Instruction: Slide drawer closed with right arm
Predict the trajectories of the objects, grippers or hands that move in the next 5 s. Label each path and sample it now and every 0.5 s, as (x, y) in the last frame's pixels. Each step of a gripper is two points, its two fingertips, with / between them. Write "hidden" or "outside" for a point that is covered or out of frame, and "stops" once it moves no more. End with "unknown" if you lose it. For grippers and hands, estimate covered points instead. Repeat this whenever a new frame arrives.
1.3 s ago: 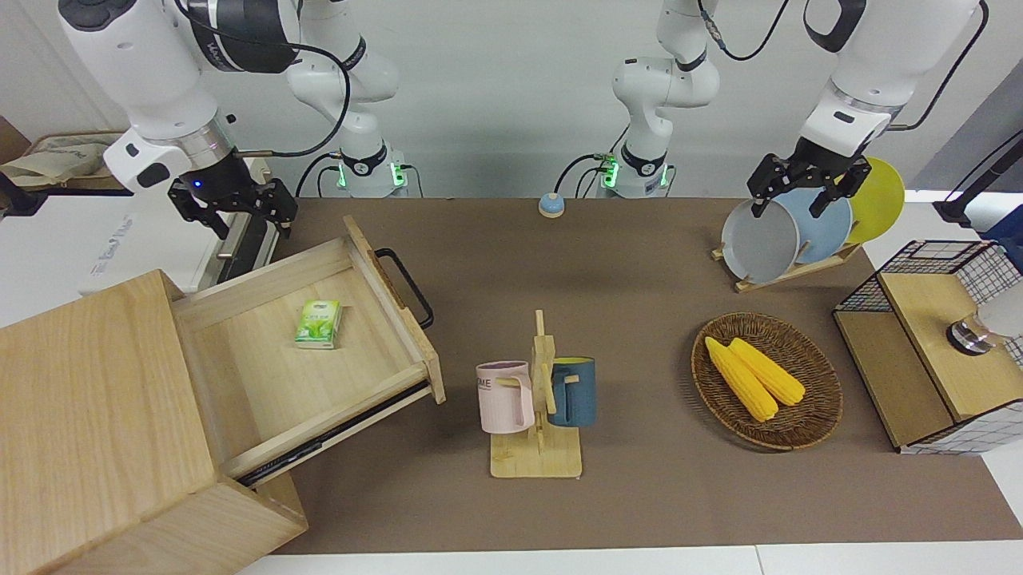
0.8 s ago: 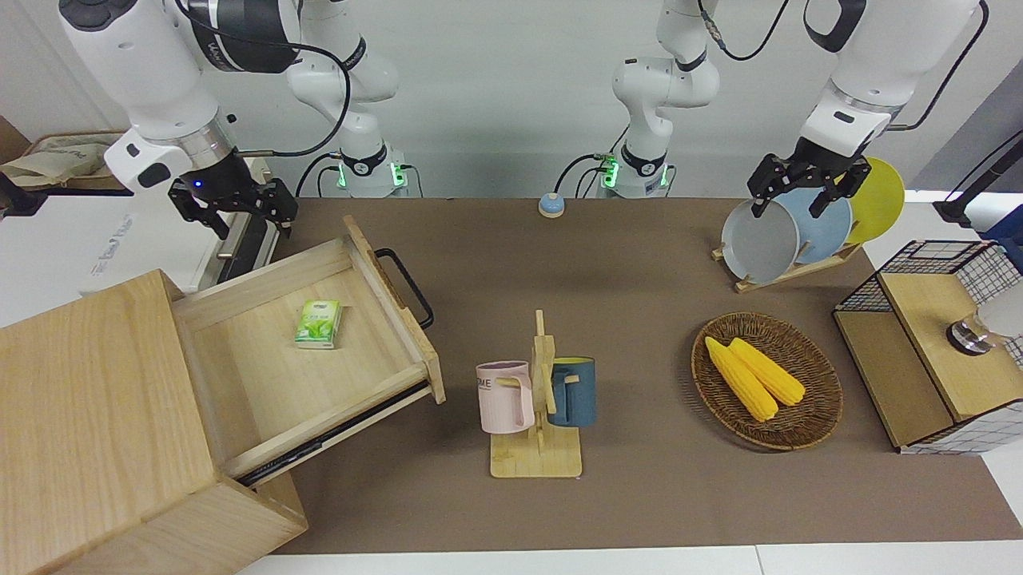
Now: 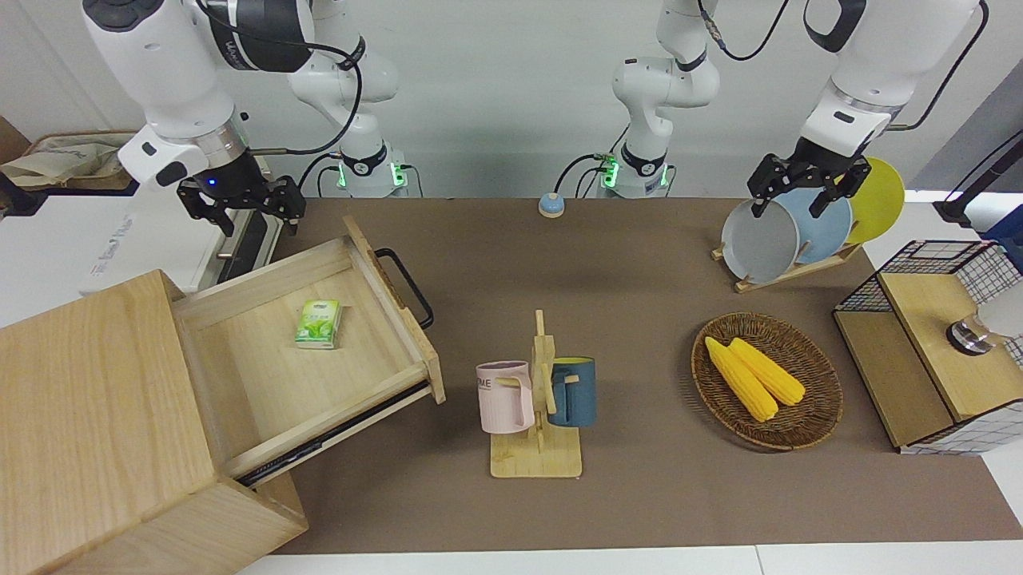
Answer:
robot's right gripper: (236, 229)/(296, 228) (237, 225)/(287, 226) (266, 228)/(267, 228) (281, 218)/(282, 218) (338, 204)/(339, 204) (403, 199)/(403, 200) (438, 236)/(439, 236) (446, 269)/(447, 270) (441, 288)/(441, 288) (424, 304)/(425, 304) (404, 317)/(404, 317)

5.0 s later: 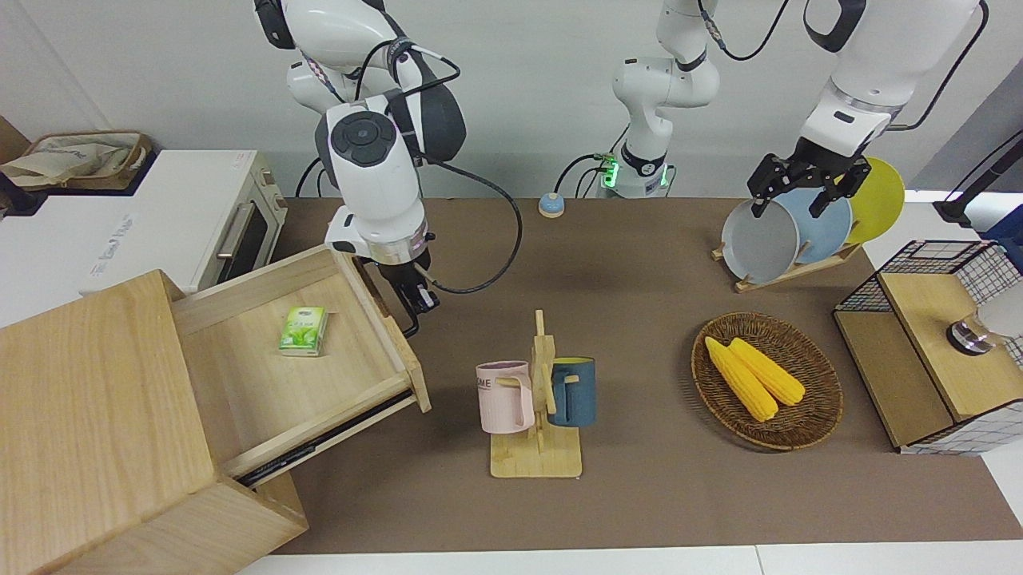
wooden drawer with black handle: (286, 355) (253, 370) (217, 386) (185, 402) (168, 410) (130, 428) stops
small green packet: (302, 331) (267, 346) (230, 362) (198, 377) (187, 382) hidden hidden hidden hidden hidden hidden
robot's right gripper: (404, 317)/(404, 317) (376, 330)/(376, 330) (341, 336)/(341, 337) (311, 340)/(311, 340) (264, 343)/(264, 343) (263, 342)/(263, 343) (275, 342)/(275, 342) (336, 306)/(337, 306) (311, 266)/(311, 266) (300, 238)/(300, 238) (305, 228)/(307, 228)

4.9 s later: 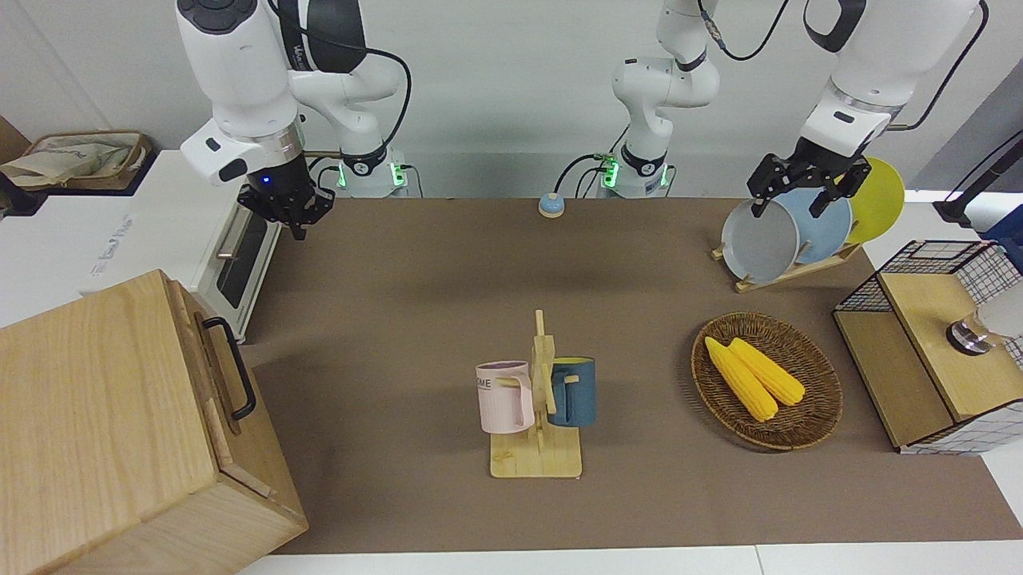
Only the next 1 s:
robot's right gripper: (304, 230)/(305, 230) (291, 227)/(322, 226) (267, 223)/(325, 221)

